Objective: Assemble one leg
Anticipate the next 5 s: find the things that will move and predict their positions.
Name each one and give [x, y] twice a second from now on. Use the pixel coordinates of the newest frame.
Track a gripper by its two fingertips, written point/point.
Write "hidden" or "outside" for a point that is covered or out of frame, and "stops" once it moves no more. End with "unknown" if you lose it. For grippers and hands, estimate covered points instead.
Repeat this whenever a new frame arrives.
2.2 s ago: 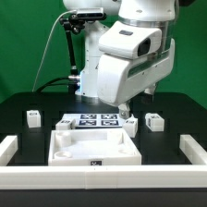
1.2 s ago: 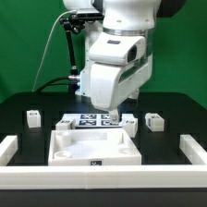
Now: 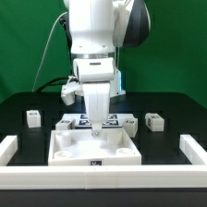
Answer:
white square tabletop: [93, 149] [93, 149] [91, 149] [89, 150] [96, 150] [130, 150] [149, 152] stops
gripper: [95, 135]/[93, 125] [92, 145]/[90, 134] [90, 143]/[90, 136] [90, 140]/[90, 139] [95, 140]/[95, 139] [127, 140]/[127, 139] [144, 143]/[144, 141] [144, 143]/[143, 142] [146, 148]/[141, 137] [146, 148]/[140, 137] [142, 126]/[139, 118]

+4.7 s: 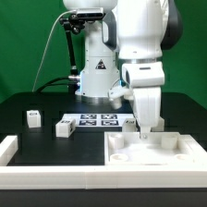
white table leg with tags: [155, 122] [155, 122] [155, 122] [155, 122] [155, 122] [155, 122] [155, 122] [155, 122] [155, 122] [155, 122] [156, 117]
gripper: [144, 138]/[140, 128] [141, 126]/[139, 118] [132, 123]/[148, 116] [144, 116]/[170, 113] [141, 118]/[168, 115] [147, 115]/[173, 111] [146, 122]/[171, 118] [146, 124]/[171, 121] [142, 123]/[166, 120] [150, 122]/[161, 121] [150, 121]/[161, 120]

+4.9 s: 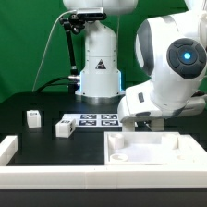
white table leg with tags: [155, 122] [159, 100] [163, 102] [166, 104] [166, 107] [172, 110] [178, 112] [183, 117] [185, 122] [187, 127] [187, 133]
gripper: [150, 122]/[161, 121] [153, 98]/[165, 96] [155, 100]/[168, 99] [159, 99]/[172, 98] [158, 103]/[172, 101] [163, 101]/[177, 99] [168, 102]/[182, 100] [172, 109]/[187, 107] [173, 116]/[187, 115] [180, 122]/[195, 120] [175, 124]/[190, 122]

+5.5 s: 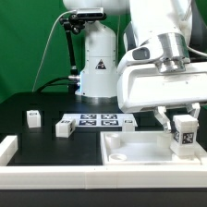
gripper: [174, 132]/[189, 130] [174, 134]/[193, 132] [167, 135]/[199, 131] [170, 128]/[203, 124] [169, 135]/[202, 127] [174, 135]/[205, 125] [171, 137]/[204, 127] [172, 139]/[199, 131] [178, 137]/[193, 133] [176, 135]/[193, 135] [178, 134]/[189, 138]

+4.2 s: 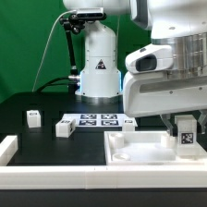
gripper: [177, 136]/[194, 134] [176, 135]/[192, 137] [181, 134]/[190, 138] [173, 132]/[201, 139] [170, 137]/outside [170, 142]/[205, 136] [179, 140]/[196, 138] [174, 140]/[192, 140] [175, 137]/[185, 140] [182, 136]/[182, 141] [177, 135]/[187, 142]

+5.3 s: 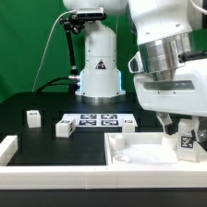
gripper: [172, 135]/[197, 140] [171, 136]/outside [177, 136]/[201, 134] [178, 136]/[196, 134] [182, 134]/[196, 136] [191, 133]/[197, 137] [196, 134]/[192, 139] [184, 133]/[192, 142] [174, 136]/[205, 141] [173, 137]/outside [179, 137]/[198, 137]

